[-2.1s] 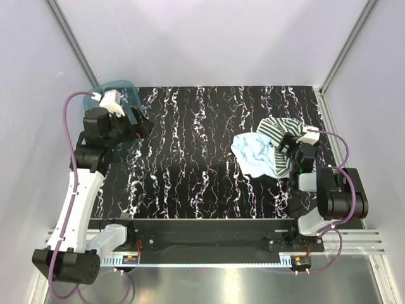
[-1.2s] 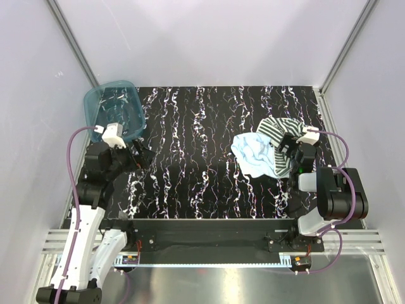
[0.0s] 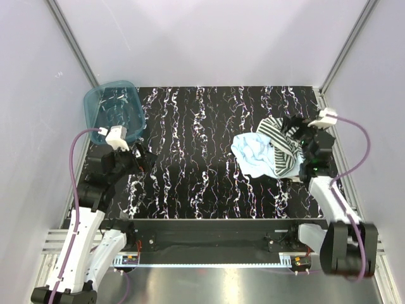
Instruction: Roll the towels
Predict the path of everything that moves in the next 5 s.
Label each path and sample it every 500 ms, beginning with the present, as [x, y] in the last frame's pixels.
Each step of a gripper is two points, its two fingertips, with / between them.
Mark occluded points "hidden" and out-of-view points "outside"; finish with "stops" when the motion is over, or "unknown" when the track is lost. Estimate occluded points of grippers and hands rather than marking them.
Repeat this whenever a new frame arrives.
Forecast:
light blue towel: [262, 156] [262, 156] [262, 156] [262, 156] [264, 153] [253, 159] [242, 167] stops
green and white striped towel: [289, 147] [289, 147] [289, 146] [289, 145] [291, 142] [293, 137] [296, 132] stops
robot's left gripper: [136, 157]/[157, 155] [137, 158]/[157, 156] [162, 157]/[182, 158] [213, 136]/[232, 139] [239, 140]/[254, 143] [235, 154]/[235, 155] [210, 156]/[227, 160] [185, 155]/[203, 157] [151, 157]/[172, 158] [144, 161]/[165, 162] [144, 160]/[165, 162]
robot's right gripper: [286, 116]/[305, 120] [258, 129]/[278, 135] [282, 143]/[300, 153] [284, 146]/[289, 149] [286, 140]/[287, 141] [298, 88]/[299, 88] [281, 117]/[297, 126] [265, 127]/[275, 132] [258, 138]/[268, 142] [263, 144]/[269, 146] [264, 145]/[264, 145]

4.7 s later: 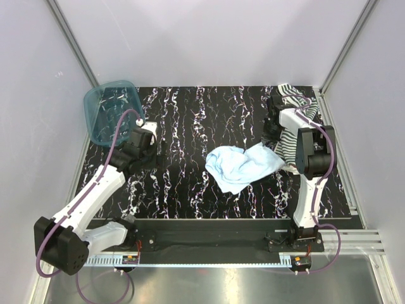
light blue towel: [242, 167] [243, 163] [241, 147] [258, 144] [271, 148] [279, 159] [286, 169] [287, 170] [287, 170] [287, 170] [282, 172]
robot's left gripper: [144, 161]/[165, 162] [144, 160]/[165, 162] [148, 162]/[169, 163] [173, 165]/[192, 167] [183, 176]/[201, 179] [205, 187]/[224, 193] [230, 175]/[249, 183] [231, 175]/[246, 180] [235, 168]/[247, 171] [235, 166]/[244, 169] [236, 168]/[236, 168]
robot's right gripper: [264, 145]/[266, 146] [263, 142]/[263, 142] [267, 92]/[267, 92] [306, 80]/[306, 80] [306, 57]/[306, 57] [354, 21]/[354, 21] [341, 34]/[341, 34] [304, 87]/[304, 87] [302, 92]/[302, 92] [301, 95]/[301, 95] [296, 106]/[296, 106]

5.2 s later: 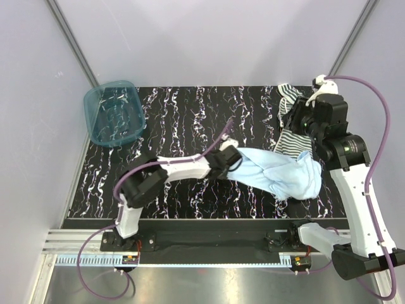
light blue towel: [279, 173] [245, 177] [234, 179] [226, 181] stops
robot's left gripper: [220, 172]/[220, 172] [185, 162]/[185, 162] [174, 171]/[174, 171] [165, 170]/[165, 170] stops
robot's right gripper: [284, 117]/[291, 119] [259, 164]/[269, 166] [230, 186]/[241, 186] [220, 193]/[231, 192] [205, 180]/[216, 179] [208, 175]/[220, 173] [210, 176]/[213, 175] [206, 179]/[217, 176] [206, 184]/[218, 180] [214, 181]/[214, 181] [229, 164]/[229, 164]

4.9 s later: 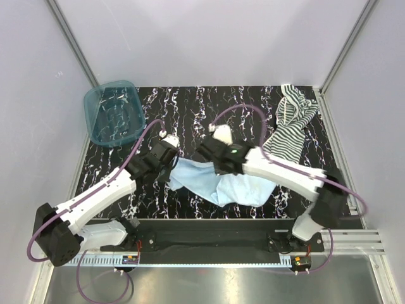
light blue towel: [224, 182] [220, 181] [223, 154] [216, 111] [218, 139] [219, 160] [217, 168] [215, 170] [215, 170] [222, 169] [226, 170]
robot's left gripper: [164, 173]/[164, 173] [162, 174]/[162, 174] [150, 117]/[150, 117] [141, 91]/[141, 91] [134, 158]/[134, 158] [136, 169]/[137, 169] [125, 166]/[147, 164] [140, 161]/[158, 159] [157, 161]/[162, 161] [181, 161]/[181, 161] [169, 167]/[190, 173]
robot's right gripper: [224, 167]/[224, 167] [262, 160]/[262, 160] [294, 106]/[294, 106] [298, 73]/[298, 73] [284, 168]/[284, 168] [294, 168]/[294, 168] [295, 160]/[304, 174] [254, 148]/[263, 154] [251, 153]/[259, 159] [251, 160]/[260, 165] [251, 161]/[261, 166]

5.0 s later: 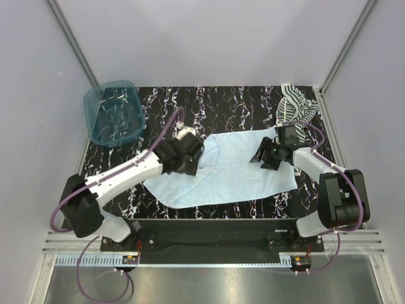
light blue towel: [227, 170] [227, 170] [228, 170] [233, 169] [237, 169] [237, 169] [237, 169] [237, 169] [234, 169] [216, 169] [212, 171]
robot's left gripper: [167, 164]/[189, 169] [161, 161]/[180, 162] [170, 179]/[172, 178] [187, 160]/[188, 160] [169, 180]/[190, 185] [185, 163]/[200, 165] [176, 175]/[188, 176] [182, 179]/[183, 179] [178, 174]/[178, 174] [136, 141]/[139, 141] [118, 152]/[140, 150]
robot's right gripper: [252, 161]/[261, 166] [252, 163]/[261, 168] [252, 163]/[262, 168] [254, 165]/[264, 169] [254, 166]/[265, 171] stops

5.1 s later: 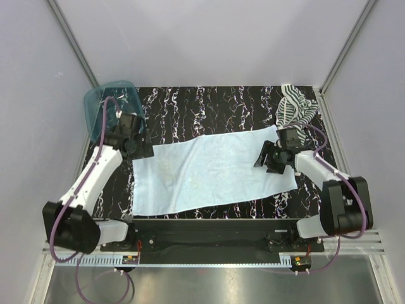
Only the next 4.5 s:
robot's left gripper: [127, 158]/[148, 155] [145, 194]/[160, 184] [142, 177]/[159, 166] [137, 179]/[153, 168] [136, 177]/[151, 167] [137, 198]/[151, 182] [135, 207]/[149, 193] [144, 208]/[155, 200] [148, 218]/[160, 210] [150, 220]/[161, 213]
robot's right gripper: [255, 165]/[267, 170] [266, 152]/[283, 162] [292, 159]/[304, 174] [290, 174]/[297, 187] [291, 180]/[291, 180] [300, 156]/[300, 156] [304, 140]/[304, 140] [305, 134]/[305, 134] stops

